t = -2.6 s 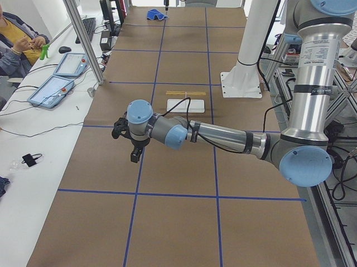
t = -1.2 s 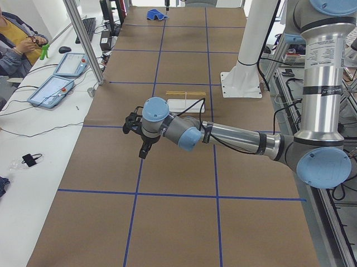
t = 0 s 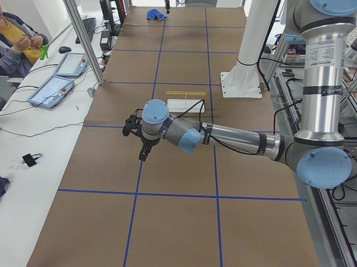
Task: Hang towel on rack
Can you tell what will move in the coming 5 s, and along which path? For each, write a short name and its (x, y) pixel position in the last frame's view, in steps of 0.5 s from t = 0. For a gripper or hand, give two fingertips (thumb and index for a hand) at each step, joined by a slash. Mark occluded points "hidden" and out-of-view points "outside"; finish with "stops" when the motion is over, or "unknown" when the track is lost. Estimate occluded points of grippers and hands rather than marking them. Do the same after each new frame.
robot's left gripper: (144, 157)/(152, 141) (143, 158)/(151, 142) (143, 159)/(151, 143) (143, 160)/(151, 143) (143, 160)/(151, 143) (143, 160)/(150, 144) (142, 160)/(150, 144) (142, 161)/(150, 144) (142, 160)/(150, 143) (142, 160)/(150, 143) (139, 152)/(147, 135)
robot's right gripper: (167, 14)/(165, 10) (160, 17)/(159, 11) (157, 17)/(157, 10) (158, 19)/(157, 13) (156, 19)/(156, 13) (155, 17)/(156, 11) (154, 18)/(156, 12) (155, 18)/(156, 14) (156, 16)/(156, 16) (152, 10)/(152, 10) (149, 4)/(149, 4)

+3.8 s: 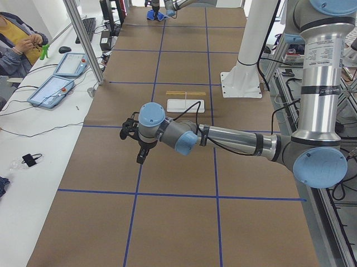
blue towel: (156, 15) (155, 16) (154, 16) (151, 19) (149, 22) (148, 25) (148, 30) (149, 32) (153, 35) (157, 37) (160, 37)
robot's left gripper: (142, 160)/(150, 143) (142, 160)/(150, 143) (140, 156)/(148, 139) (139, 133)/(145, 117) (142, 96)/(144, 81) (158, 70)/(155, 55) (166, 57)/(158, 44) (162, 48)/(152, 37) (161, 46)/(149, 36) stops
robot's right gripper: (156, 18)/(157, 15) (154, 13)/(154, 13) (149, 5)/(149, 5) (148, 6)/(149, 6) (148, 12)/(148, 12) (146, 13)/(146, 13) (146, 14)/(146, 13) (148, 17)/(148, 17) (151, 18)/(152, 18) (157, 23)/(157, 23) (161, 22)/(161, 22)

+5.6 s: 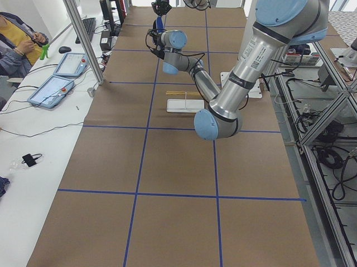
blue towel: (159, 37) (158, 36) (158, 37) hidden hidden hidden hidden hidden (183, 92) (181, 95) (180, 96)
hand on the left: (30, 39)/(34, 43) (29, 39)/(34, 43) (29, 39)/(34, 43) (29, 39)/(34, 42) (28, 38)/(33, 41) (27, 38)/(33, 41) (27, 37)/(32, 40) (28, 37)/(33, 39) (26, 35)/(31, 37) (21, 31)/(24, 30) (18, 27)/(17, 23)
hand on the right: (35, 34)/(33, 38) (34, 35)/(32, 39) (34, 36)/(33, 40) (34, 37)/(32, 41) (33, 38)/(31, 42) (32, 40)/(30, 44) (31, 40)/(29, 43) (31, 38)/(28, 41) (29, 36)/(26, 38) (25, 32)/(22, 31) (22, 29)/(18, 25)
robot's left gripper: (163, 44)/(151, 35) (164, 43)/(152, 35) (162, 41)/(155, 36) (159, 39)/(159, 39) (161, 43)/(161, 43) (171, 53)/(171, 53) (180, 62)/(180, 62) (184, 75)/(184, 75) (180, 81)/(180, 81) (178, 92)/(178, 92) (179, 103)/(178, 93)
robot's right gripper: (158, 22)/(158, 22) (157, 22)/(157, 22) (157, 22)/(157, 22) (157, 23)/(157, 23) (155, 23)/(160, 23) (155, 22)/(166, 22) (155, 23)/(166, 22) (155, 23)/(165, 23) (155, 22)/(165, 22) stops

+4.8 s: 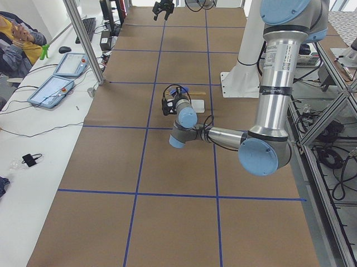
hand on the left: (18, 29)/(20, 26) (16, 25)/(14, 20) (14, 20)/(9, 15) (18, 19)/(13, 13) (22, 20)/(19, 15) (21, 21)/(18, 16) (21, 21)/(18, 17) (20, 22)/(17, 18) (20, 22)/(16, 19) stops
hand on the right: (23, 29)/(19, 27) (20, 27)/(16, 23) (17, 25)/(14, 19) (20, 25)/(17, 18) (25, 26)/(22, 19) (24, 26)/(21, 19) stops
robot's left gripper: (179, 98)/(178, 93) (180, 107)/(178, 93) (162, 111)/(161, 95) (137, 130)/(139, 113) (128, 157)/(134, 141) (126, 176)/(134, 160) (134, 168)/(142, 152) (134, 155)/(142, 140) (139, 140)/(145, 125) (142, 134)/(147, 119) (142, 135)/(148, 120)
robot's right gripper: (155, 20)/(165, 20) (155, 20)/(164, 20) (155, 17)/(163, 14) (156, 13)/(162, 9) (159, 8)/(164, 3) (162, 8)/(165, 3) (169, 8)/(170, 2) (172, 11)/(172, 5) (174, 13)/(174, 8) (173, 14)/(173, 9) (172, 15)/(172, 10)

